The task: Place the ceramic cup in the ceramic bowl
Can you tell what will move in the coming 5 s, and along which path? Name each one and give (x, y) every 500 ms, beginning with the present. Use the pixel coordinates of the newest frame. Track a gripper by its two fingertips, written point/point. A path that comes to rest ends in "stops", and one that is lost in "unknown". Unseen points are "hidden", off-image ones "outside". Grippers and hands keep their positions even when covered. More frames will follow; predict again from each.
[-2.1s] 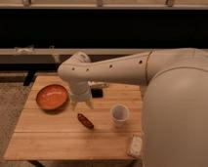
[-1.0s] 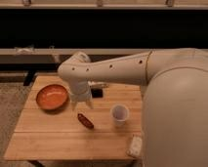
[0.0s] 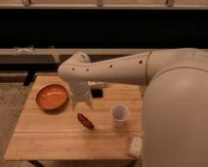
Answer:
white translucent cup: (120, 115) (120, 115) (120, 115) (120, 115) (120, 115) (120, 115) (120, 115) (120, 115) (120, 115) (119, 110) (108, 100)
robot's right gripper: (73, 110)/(93, 108) (72, 106)/(92, 103) (83, 100)/(103, 97) (102, 101)/(122, 102) (106, 105)/(125, 107) (105, 108)/(124, 111) (107, 110)/(125, 114) (106, 112)/(124, 115) (110, 113)/(118, 115) (111, 109)/(113, 109) (100, 101)/(101, 101)

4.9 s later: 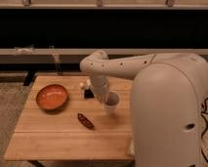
white translucent cup: (111, 102) (94, 93) (75, 91) (76, 90) (73, 90) (64, 89) (55, 90) (51, 91) hidden hidden hidden
robot's right gripper: (103, 103)/(104, 102) (86, 96)/(87, 95) (69, 95)/(71, 94) (70, 94)/(71, 94) (66, 95)/(67, 94) (56, 96)/(58, 95) (47, 97)/(48, 96) (43, 100)/(48, 94) (39, 104)/(52, 87) (39, 104)/(53, 86) (42, 100)/(57, 83)

